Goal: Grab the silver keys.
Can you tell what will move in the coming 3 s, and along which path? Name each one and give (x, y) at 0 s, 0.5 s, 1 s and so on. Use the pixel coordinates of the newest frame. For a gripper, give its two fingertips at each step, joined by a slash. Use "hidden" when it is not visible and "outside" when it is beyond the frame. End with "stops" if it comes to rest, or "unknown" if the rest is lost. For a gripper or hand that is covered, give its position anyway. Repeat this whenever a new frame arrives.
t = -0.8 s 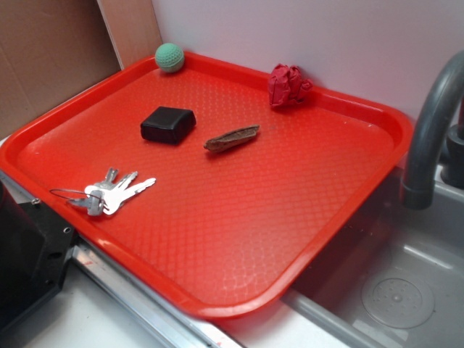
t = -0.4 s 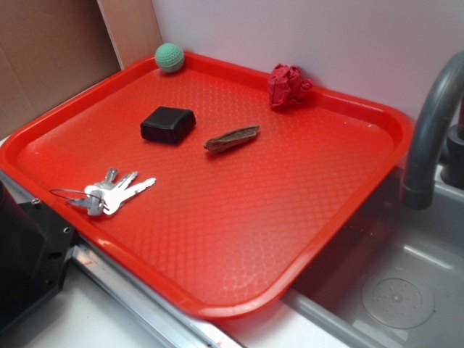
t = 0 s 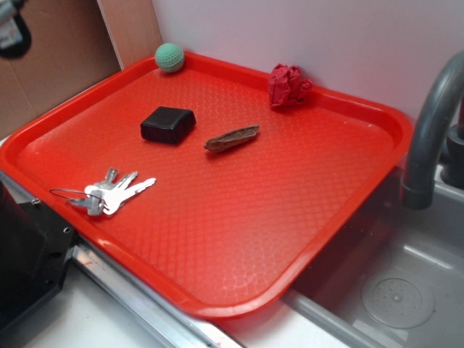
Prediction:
silver keys: (111, 193) (111, 193) (111, 193) (111, 193) (111, 193) (108, 186) (106, 182)
robot's right gripper: (13, 33)/(31, 50) (64, 109)/(75, 132) (76, 162)/(85, 197) (66, 176)/(69, 216) (86, 191)/(89, 226) (85, 201)/(88, 216) (68, 157)/(72, 165)

